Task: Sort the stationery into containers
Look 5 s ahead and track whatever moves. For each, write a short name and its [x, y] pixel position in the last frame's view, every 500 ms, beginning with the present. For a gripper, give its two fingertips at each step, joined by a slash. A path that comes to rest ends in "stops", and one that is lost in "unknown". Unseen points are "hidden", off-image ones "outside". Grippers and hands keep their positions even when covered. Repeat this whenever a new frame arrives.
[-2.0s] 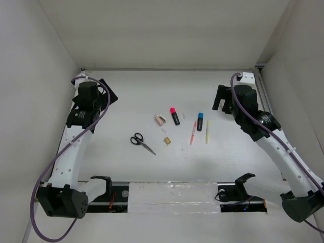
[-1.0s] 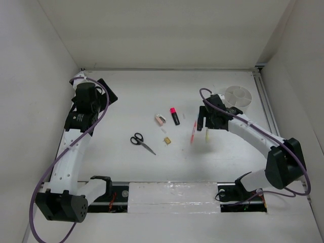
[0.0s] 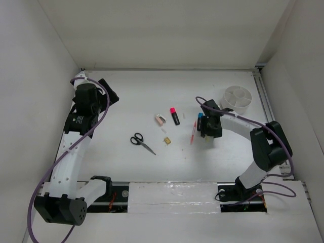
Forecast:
yellow highlighter pen: [207, 132] [207, 132] [209, 129] [210, 121] [232, 114] [230, 116] [227, 119] [226, 119] [226, 119] [225, 119] [215, 121]
robot's left gripper: [98, 104]/[115, 93] [97, 104]/[115, 93] [99, 104]/[116, 94] [136, 92]/[153, 85] [182, 98]/[198, 94] [184, 112]/[194, 109] [182, 115]/[190, 113] [181, 116]/[188, 115] [180, 116]/[187, 115] [183, 116]/[183, 116] [188, 115]/[188, 115]
robot's right gripper: [204, 137]/[214, 137] [206, 136]/[208, 136] [210, 136]/[210, 136] [211, 125]/[211, 125] [228, 123]/[228, 123] [228, 125]/[228, 125] [227, 125]/[227, 125] [225, 126]/[225, 126] [225, 126]/[225, 126] [225, 126]/[225, 126] [218, 127]/[218, 127]

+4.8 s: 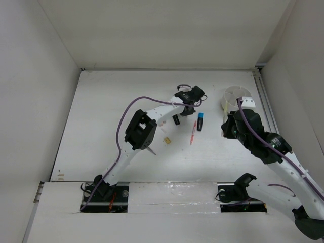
yellow highlighter pen: [224, 119] [203, 123] [191, 123] [183, 121] [179, 120] [179, 118] [179, 116] [181, 113] [182, 113] [182, 111] [182, 109]
robot's left gripper: [186, 115]/[186, 115] [181, 93]/[182, 93] [178, 86]/[178, 86] [178, 85]/[178, 85] [178, 86]/[179, 87] [180, 87]/[180, 88] [181, 89]/[181, 89] stops
robot's right gripper: [224, 125]/[224, 125] [205, 129]/[205, 129] [179, 131]/[179, 131] [179, 129]/[179, 129] [178, 126]/[178, 126] [178, 125]/[178, 125] [178, 123]/[178, 123] [179, 122]/[179, 122] [180, 121]/[180, 121] [182, 118]/[182, 118] [181, 114]/[181, 114]

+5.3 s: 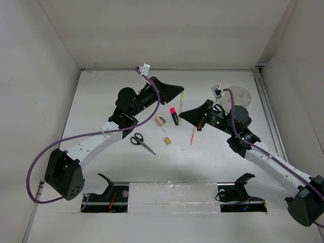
yellow highlighter pen: [181, 107] [179, 103] [178, 102] [177, 102] [176, 99] [176, 92] [189, 80] [233, 65] [255, 71] [257, 76] [256, 77]
clear pen cap: [183, 88] [180, 84] [180, 83] [179, 83] [179, 82] [180, 76] [193, 65] [238, 53] [260, 61] [262, 66] [260, 68]
robot's left gripper: [183, 88]/[183, 88] [180, 84]/[181, 84] [179, 83]/[180, 83] [179, 84]/[179, 84] [179, 84]/[180, 84] [180, 84]/[186, 87] [147, 75]/[163, 71] [127, 103]/[147, 98] [130, 108]/[150, 106] [131, 108]/[151, 107] [133, 108]/[153, 108]
robot's right gripper: [180, 113]/[180, 113] [178, 108]/[178, 108] [178, 107]/[178, 107] [177, 107]/[177, 107] [174, 108]/[174, 108] [173, 99]/[173, 99] [181, 87]/[181, 87] [227, 72]/[227, 72] [250, 79]/[250, 79] [252, 84]/[252, 84] [251, 85]/[251, 85]

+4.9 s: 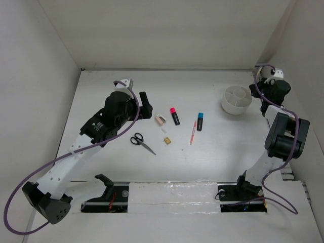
yellow highlighter pen: [256, 78] [255, 74] [241, 68] [237, 79] [235, 85] [235, 86] [233, 88] [232, 89] hidden [227, 96] [227, 96]
clear pen cap: [260, 69] [260, 64] [244, 58] [239, 70] [237, 75] [237, 77] [235, 79] [234, 80] hidden [225, 91] [225, 91]
robot's left gripper: [132, 108]/[152, 107] [134, 109]/[153, 108] [134, 109]/[154, 108] [137, 109]/[156, 109] [140, 109]/[158, 111] [142, 110]/[160, 112] [143, 109]/[160, 111] [143, 109]/[160, 112] [143, 108]/[160, 112] [131, 111]/[150, 105] [125, 114]/[142, 105]
robot's right gripper: [251, 85]/[251, 85] [249, 83]/[249, 83] [237, 76]/[237, 76] [230, 91]/[230, 91] [233, 91]/[233, 91] [233, 95]/[233, 95] [232, 97]/[232, 97] [231, 97]/[233, 97] [225, 98]/[230, 97] [190, 95]/[201, 92] [179, 123]/[187, 121]

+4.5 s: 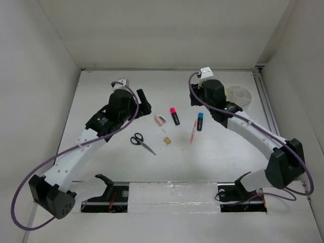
orange highlighter pen: [193, 133] [194, 132] [195, 132] [195, 132] [192, 131] [194, 123] [199, 117] [199, 121] [198, 123] stops
robot's left gripper: [131, 111]/[150, 105] [125, 114]/[142, 105] [135, 119]/[151, 112] [136, 119]/[152, 112] [137, 118]/[153, 111] [149, 124]/[165, 116] [157, 132]/[171, 121] [158, 133]/[170, 123] [159, 135]/[166, 130] [162, 134]/[166, 130] [164, 133]/[164, 132]
robot's right gripper: [190, 95]/[200, 92] [179, 123]/[187, 122] [190, 134]/[198, 134] [191, 135]/[197, 136] [191, 134]/[191, 134] [193, 127]/[193, 127] [200, 119]/[200, 119] [201, 124]/[201, 124] [197, 127]/[197, 127] stops

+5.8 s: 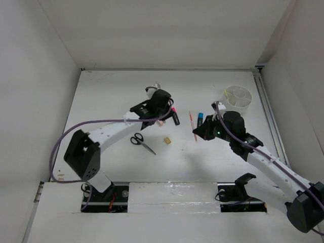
orange highlighter pen: [193, 126] [185, 126] [178, 125] [177, 123] [178, 120] [178, 120] [177, 120] [177, 118] [178, 117] stops
robot's left gripper: [172, 112]/[173, 112] [170, 95]/[170, 95] [171, 99]/[172, 98] [173, 100]/[173, 100] [172, 98]/[173, 98] [172, 97]/[173, 97] [173, 97]/[174, 97] [173, 98]/[174, 97] [174, 98]/[174, 98] stops
robot's right gripper: [193, 131]/[193, 131] [175, 137]/[175, 137] [176, 129]/[176, 129] [178, 124]/[178, 124] [178, 124]/[178, 124] [177, 125]/[177, 125] [177, 124]/[177, 124] [177, 123]/[177, 123] [177, 123]/[177, 123] [178, 121]/[178, 121] [176, 117]/[176, 117]

